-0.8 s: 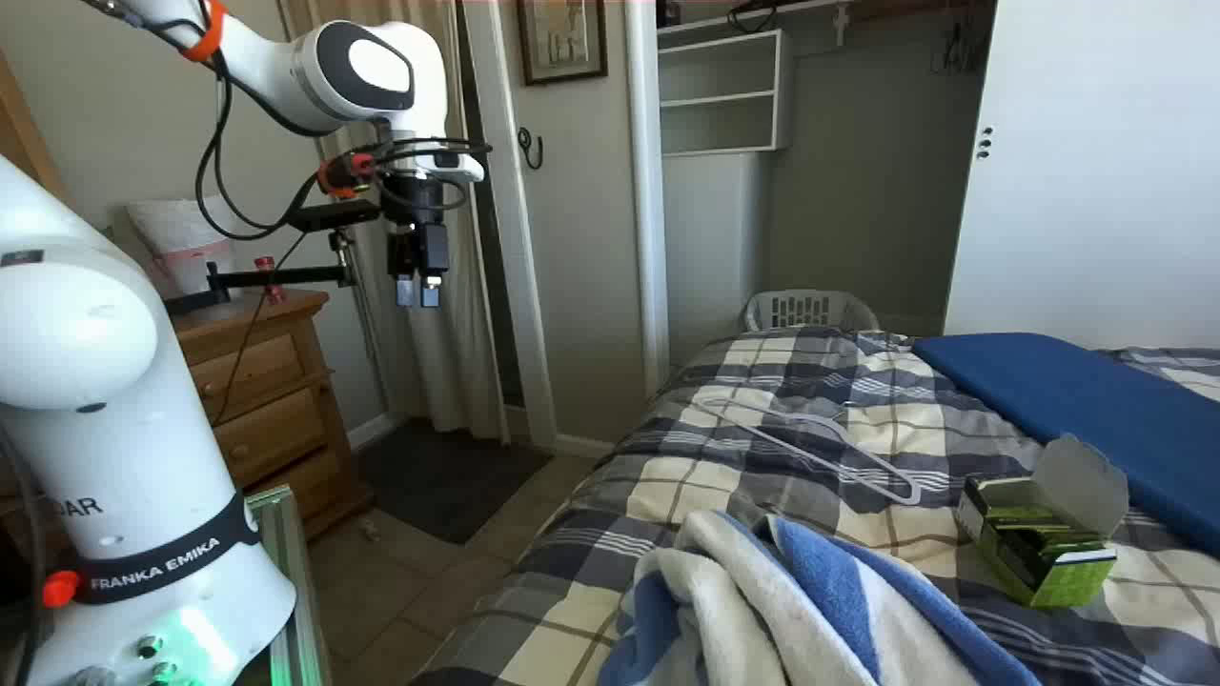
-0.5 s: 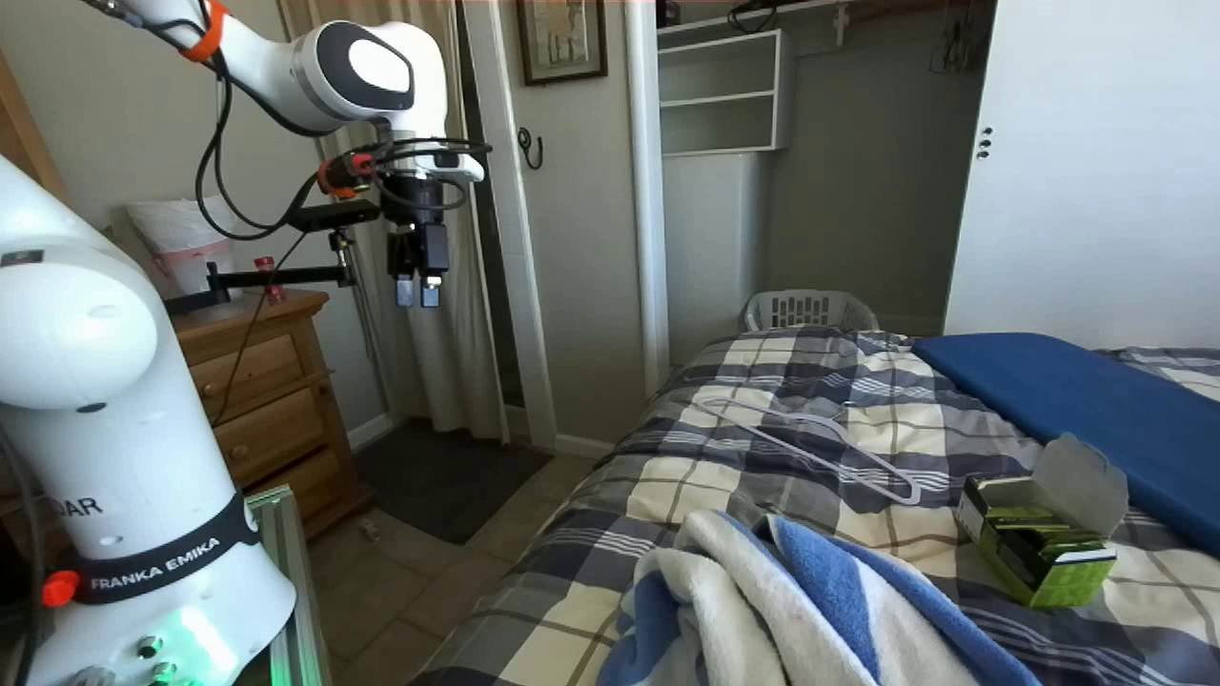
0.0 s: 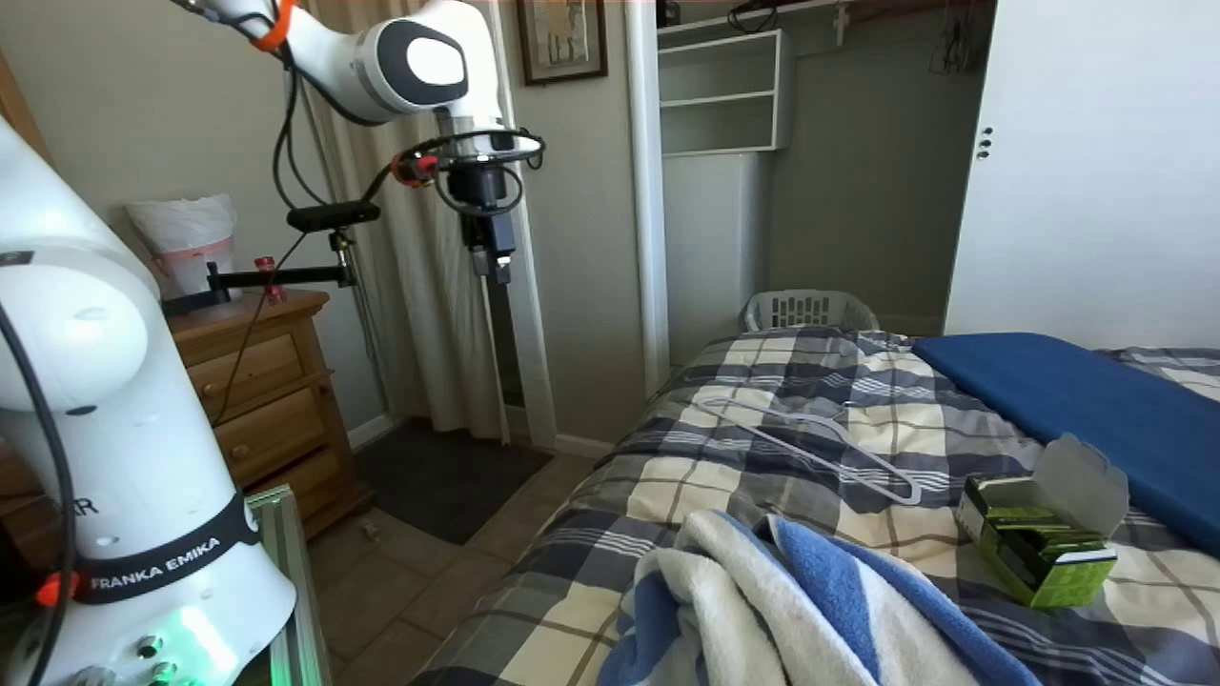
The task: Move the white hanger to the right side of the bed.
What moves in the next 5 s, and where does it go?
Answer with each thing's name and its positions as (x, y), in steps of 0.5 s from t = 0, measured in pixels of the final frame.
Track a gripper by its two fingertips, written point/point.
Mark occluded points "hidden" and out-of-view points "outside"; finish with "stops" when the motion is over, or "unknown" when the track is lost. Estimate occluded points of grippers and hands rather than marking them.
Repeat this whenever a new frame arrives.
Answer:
gripper: (503, 282)/(484, 276) (608, 301)/(596, 282) (655, 359)/(657, 330) (667, 369)/(673, 339) (682, 371)/(697, 343) (703, 385)/(724, 362) (733, 419)/(757, 396) (736, 443)/(756, 428) (736, 441)/(759, 425) (734, 444)/(746, 437) (745, 453)/(748, 451)

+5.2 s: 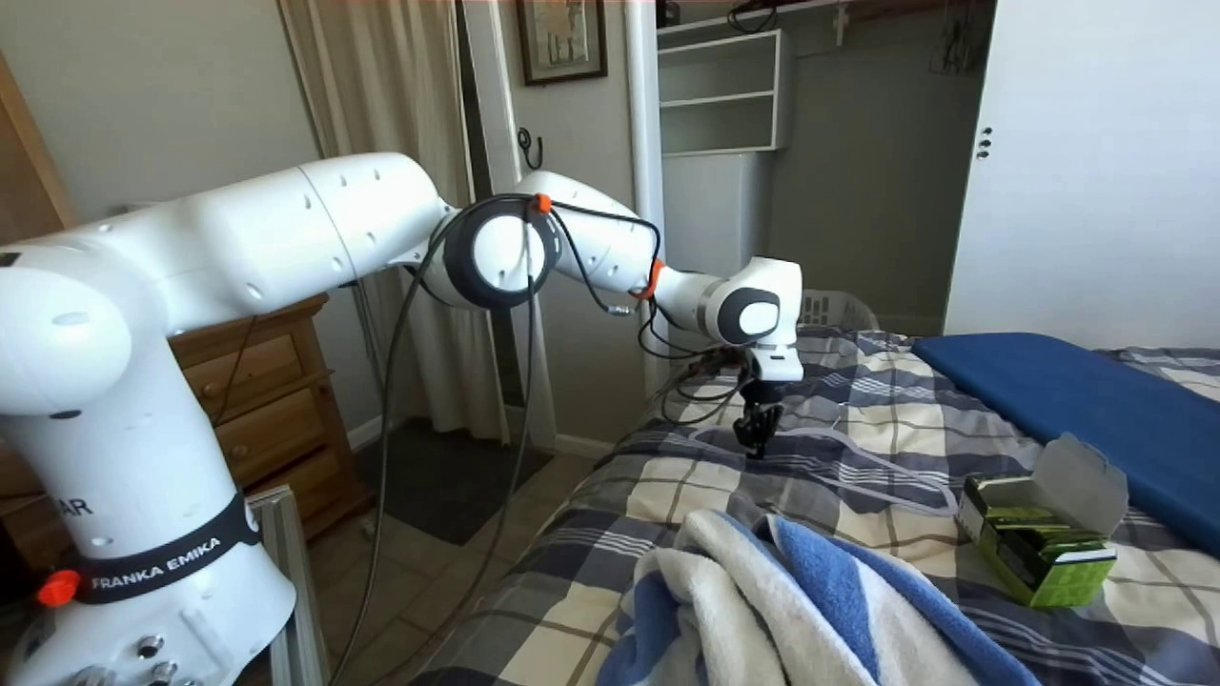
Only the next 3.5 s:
white plastic hanger: (833, 461) (851, 477) (835, 500) (827, 511) stops
gripper: (755, 464)/(758, 461) (778, 489)/(781, 485) (779, 527)/(780, 523) (779, 535)/(777, 514) (754, 483)/(746, 450) (730, 417)/(724, 384) (706, 394)/(704, 357) (705, 394)/(703, 357)

